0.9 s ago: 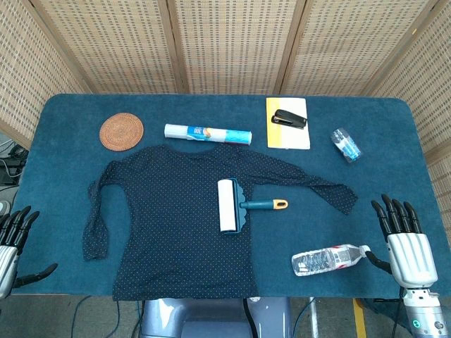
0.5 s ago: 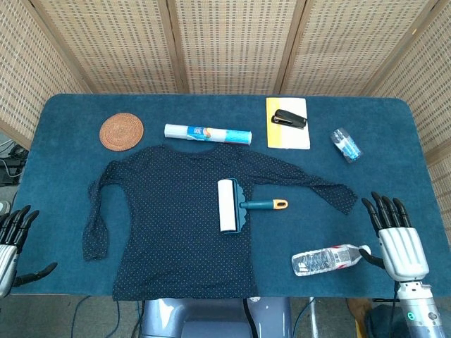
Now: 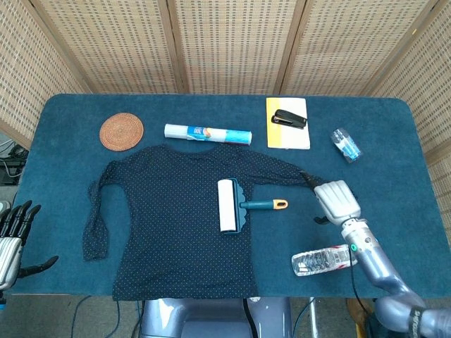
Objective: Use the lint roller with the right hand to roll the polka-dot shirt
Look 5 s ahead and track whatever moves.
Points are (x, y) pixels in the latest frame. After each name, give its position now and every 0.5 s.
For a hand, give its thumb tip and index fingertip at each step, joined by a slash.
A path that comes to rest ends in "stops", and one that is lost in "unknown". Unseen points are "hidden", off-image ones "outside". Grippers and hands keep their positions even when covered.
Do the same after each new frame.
teal lint roller: (242, 206) (242, 206) (242, 206) (244, 206) (244, 200) (247, 190) (247, 191) (224, 208) (209, 225) (230, 210) (234, 207)
right robot hand: (315, 219)/(301, 173) (273, 215)/(264, 187) (267, 215)/(258, 192) (262, 214)/(256, 196) (262, 205)/(256, 193) (259, 192)/(253, 182) (254, 191)/(247, 182) (230, 208)/(223, 199) (212, 225)/(205, 216) (232, 211)/(224, 203) (235, 209)/(228, 201)

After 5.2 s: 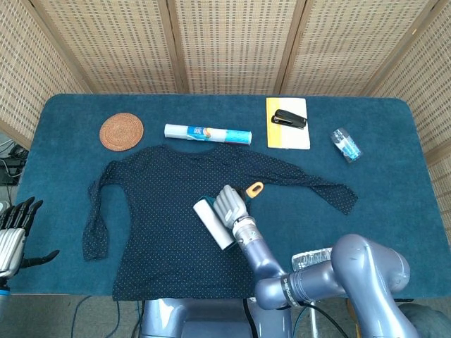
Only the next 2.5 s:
teal lint roller: (225, 215) (201, 236) (201, 240) (231, 216) (251, 200) (254, 199)
right robot hand: (225, 217)/(218, 208) (202, 239)/(194, 230) (202, 243)/(195, 234) (233, 219)/(226, 210) (254, 201)/(246, 188) (278, 190)/(266, 162)

